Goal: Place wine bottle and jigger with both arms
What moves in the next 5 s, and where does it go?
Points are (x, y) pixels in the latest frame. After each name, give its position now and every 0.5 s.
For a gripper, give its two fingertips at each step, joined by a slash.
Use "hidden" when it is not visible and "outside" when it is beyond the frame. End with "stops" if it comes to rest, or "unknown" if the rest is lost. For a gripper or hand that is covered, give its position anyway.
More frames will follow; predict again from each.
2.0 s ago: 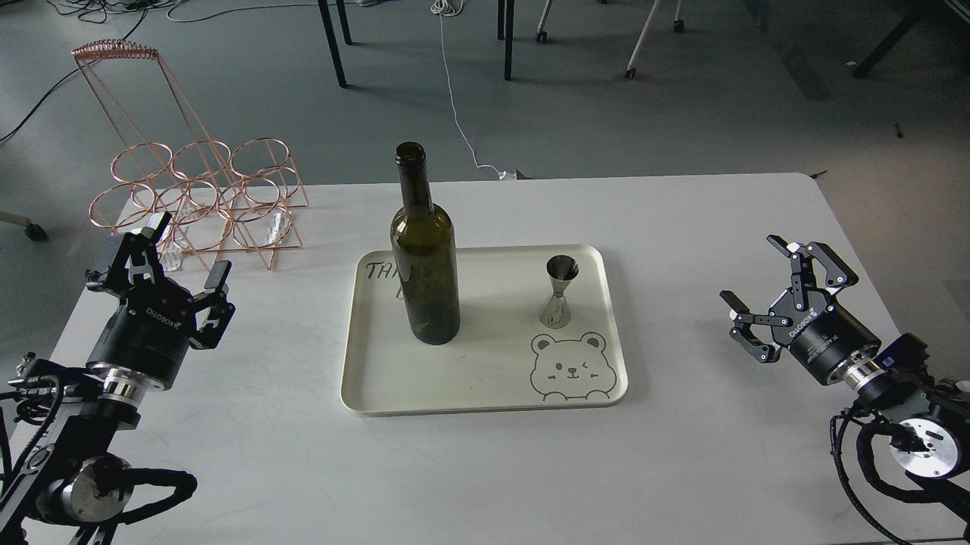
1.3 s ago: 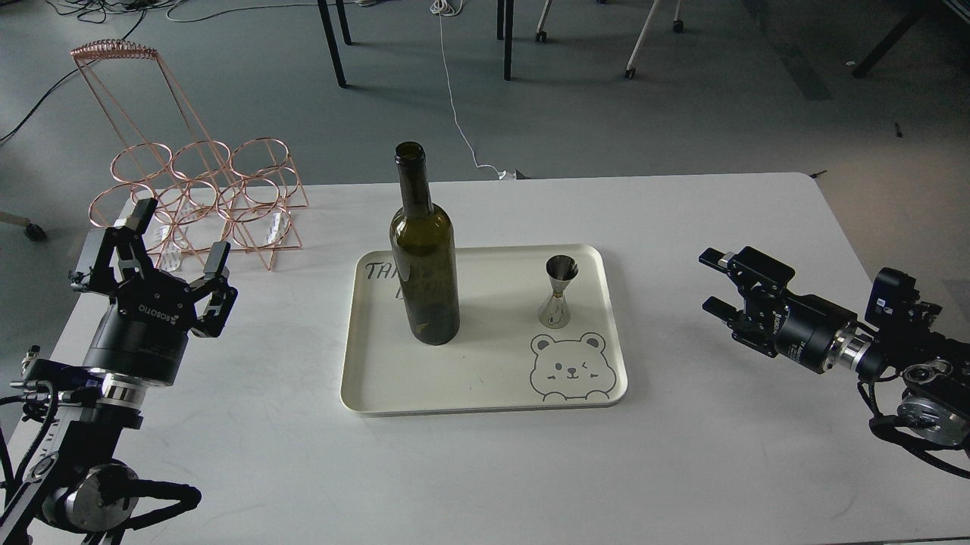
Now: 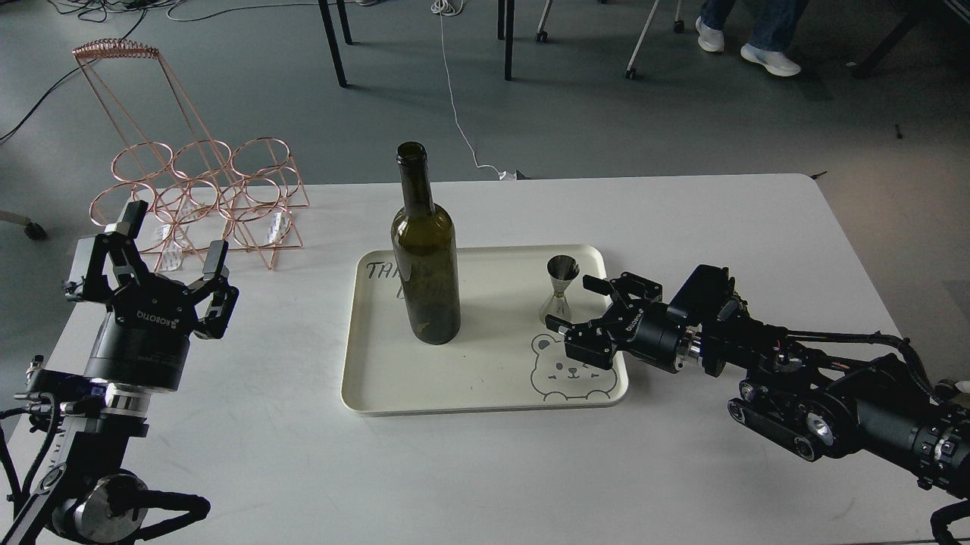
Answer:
steel jigger: (558, 291) (564, 277) (570, 263) (603, 225) (668, 241) (733, 257) (769, 269) stops
robot's right gripper: (550, 321)/(583, 287) (532, 306)/(554, 284) (537, 296)/(543, 290) (596, 216)/(605, 210) (711, 234)/(720, 231) (744, 257)/(754, 254) (750, 263)/(764, 260) (751, 267)/(776, 262) (743, 289)/(791, 277) (788, 294)/(838, 276) (808, 241)/(843, 256)

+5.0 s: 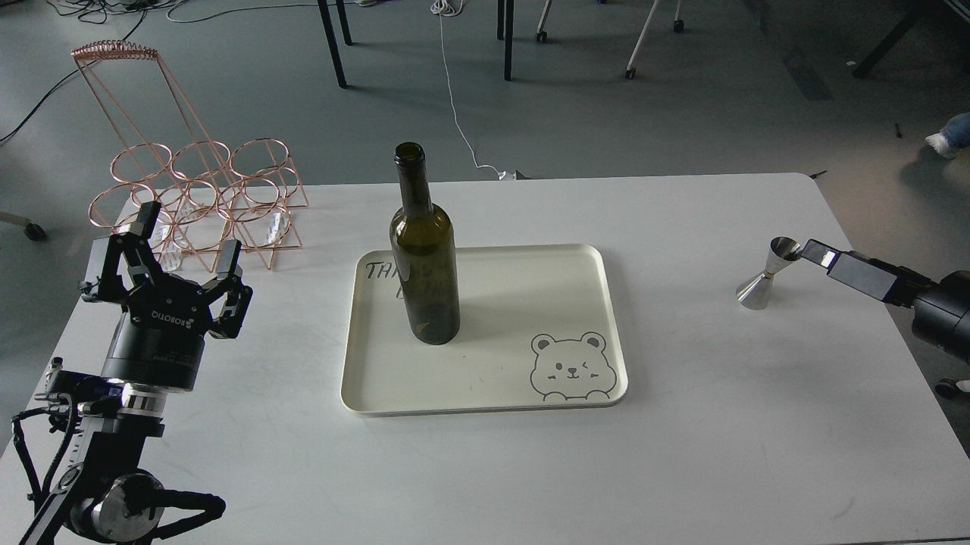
dark green wine bottle: (424, 254) (424, 254) (424, 254) (424, 254) (424, 254) (424, 254) (424, 254) (430, 258) (376, 191) (290, 131) (222, 89)
robot's left gripper: (157, 207)/(235, 241) (157, 204)/(232, 241) (263, 205)/(280, 235) (365, 227)/(322, 196) (421, 223)/(379, 184) (454, 203)/(418, 171) (453, 189)/(431, 170) (452, 183)/(443, 175) (379, 65)/(366, 54) outside outside
robot's right gripper: (808, 237)/(842, 253) (766, 76)/(731, 140) (709, 167)/(671, 225) (703, 194)/(670, 250) (706, 195)/(673, 251) stops

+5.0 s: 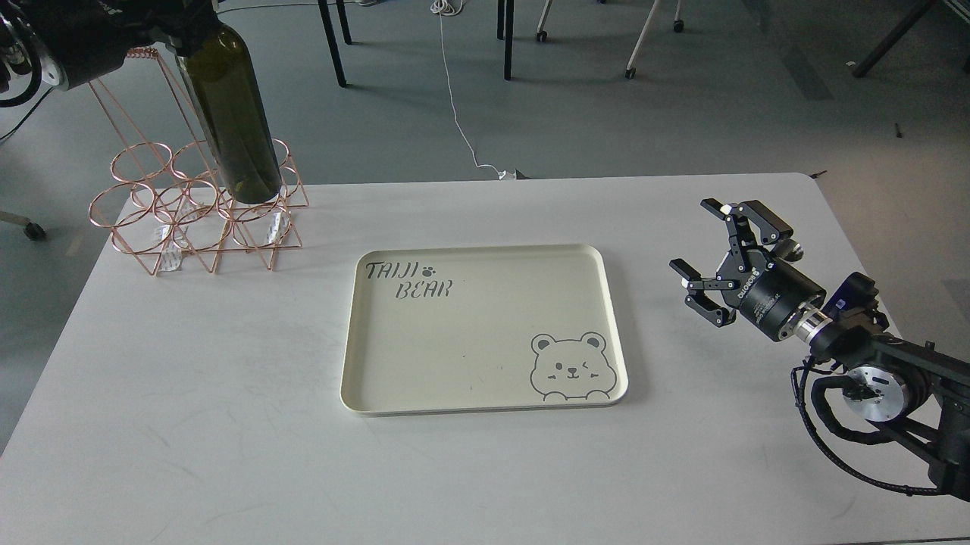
dark green wine bottle: (221, 89) (221, 97) (220, 104) (221, 112) (226, 126) (231, 141) (232, 155) (233, 169) stops
robot's left gripper: outside outside (226, 7)/outside (228, 17)/(211, 9) (235, 41)/(217, 33) (239, 62)/(221, 54) (243, 87)/(221, 78) (254, 103)/(202, 83) (247, 47)/(187, 21) outside outside
robot's right gripper: (708, 202)/(677, 258) (707, 211)/(677, 267) (706, 212)/(677, 267) (707, 212)/(677, 267) (706, 213)/(676, 268) (707, 213)/(677, 268) (706, 215)/(677, 270) (706, 220)/(676, 275) (706, 220)/(676, 275) (702, 213)/(670, 268) (690, 195)/(654, 249)

